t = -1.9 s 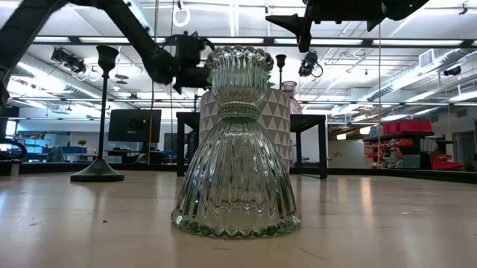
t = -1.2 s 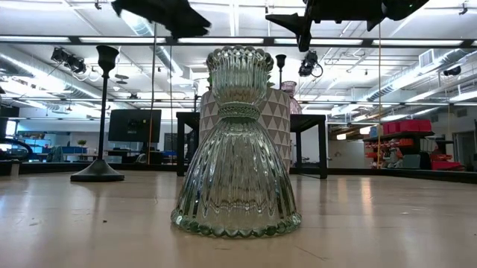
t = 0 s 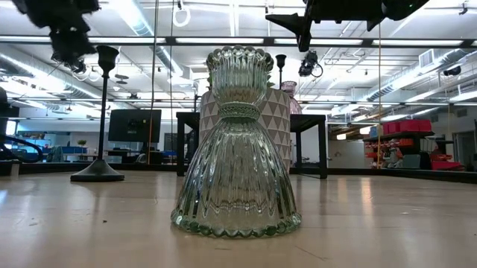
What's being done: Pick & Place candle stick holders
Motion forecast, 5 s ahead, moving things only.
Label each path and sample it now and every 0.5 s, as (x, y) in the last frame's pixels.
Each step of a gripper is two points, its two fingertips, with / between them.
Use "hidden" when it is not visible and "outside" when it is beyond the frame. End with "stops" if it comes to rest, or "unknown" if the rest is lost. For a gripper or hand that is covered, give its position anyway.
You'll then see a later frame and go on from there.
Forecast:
black metal candlestick holder: (101, 115) (101, 115) (101, 115) (100, 114) (102, 111) (113, 96) (126, 67) (136, 40) (148, 25) (162, 23) (183, 44)
robot's left gripper: (96, 54)/(88, 34) (98, 101)/(89, 84) (112, 100)/(105, 89) (112, 88)/(110, 85) (116, 80)/(116, 80) (122, 69)/(122, 69) (129, 37)/(129, 37) (132, 7)/(132, 7) outside outside (182, 13)/(182, 13)

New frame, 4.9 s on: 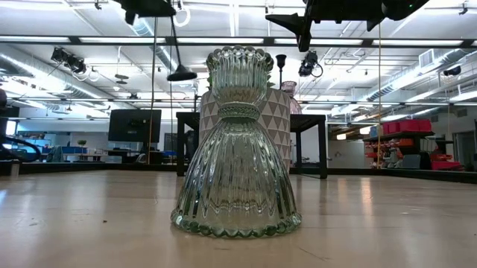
black metal candlestick holder: (178, 40) (202, 60) (211, 75) (218, 83) hidden hidden hidden hidden hidden hidden hidden
robot's left gripper: (176, 12)/(176, 12) (199, 38)/(199, 38) (210, 56)/(210, 56) (218, 69)/(218, 69) (218, 73)/(218, 73) (217, 74)/(217, 74) (218, 76)/(218, 75) (218, 76)/(220, 74) (220, 75)/(224, 71) (214, 77)/(219, 73) (190, 81)/(193, 75)

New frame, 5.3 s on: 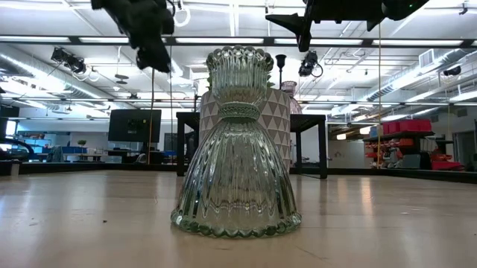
robot's left gripper: (170, 73)/(170, 63) (131, 47)/(126, 32) (67, 65)/(57, 45) (16, 83)/outside outside outside outside outside outside outside outside

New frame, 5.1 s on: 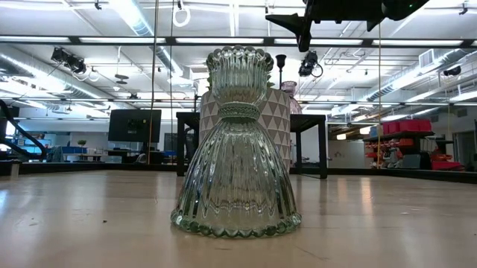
pink glass candle holder: hidden hidden hidden hidden (48, 51) (120, 64) (162, 77) (179, 84) hidden hidden hidden
robot's left gripper: outside outside outside outside (14, 31)/(10, 28) (136, 52)/(136, 51) (171, 65)/(171, 65) (193, 72)/(193, 71) (224, 70)/(224, 69) (236, 84)/(237, 83) (239, 82)/(240, 81)

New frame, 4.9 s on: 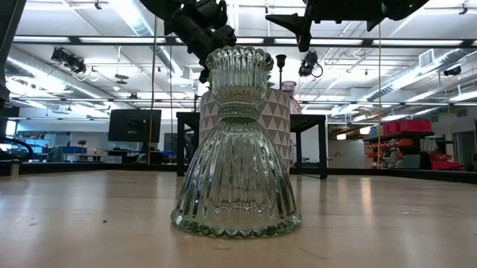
robot's left gripper: (239, 82)/(240, 81) (239, 82)/(240, 81) (240, 81)/(241, 79) (242, 80)/(243, 78) (244, 79)/(245, 77) (243, 82)/(246, 77) (242, 78)/(246, 74) (228, 56)/(230, 50) (224, 38)/(224, 28) (215, 6)/outside outside

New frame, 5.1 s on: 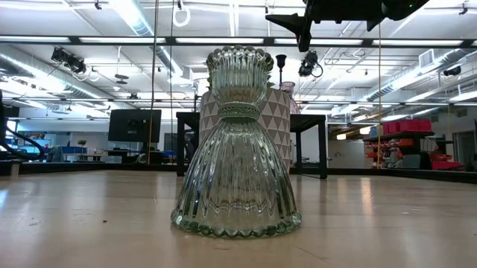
green ribbed glass candle holder: (237, 143) (237, 143) (239, 143) (239, 143) (251, 142) (262, 140) (274, 132) (196, 125) (174, 92) (175, 15) (200, 4)
robot's left gripper: outside outside (195, 70)/(166, 64) (239, 25)/(212, 10) (251, 38)/(227, 25) (264, 102)/(253, 100) (249, 101)/(247, 101) (196, 72)/(195, 72) (174, 44)/(173, 44) outside outside

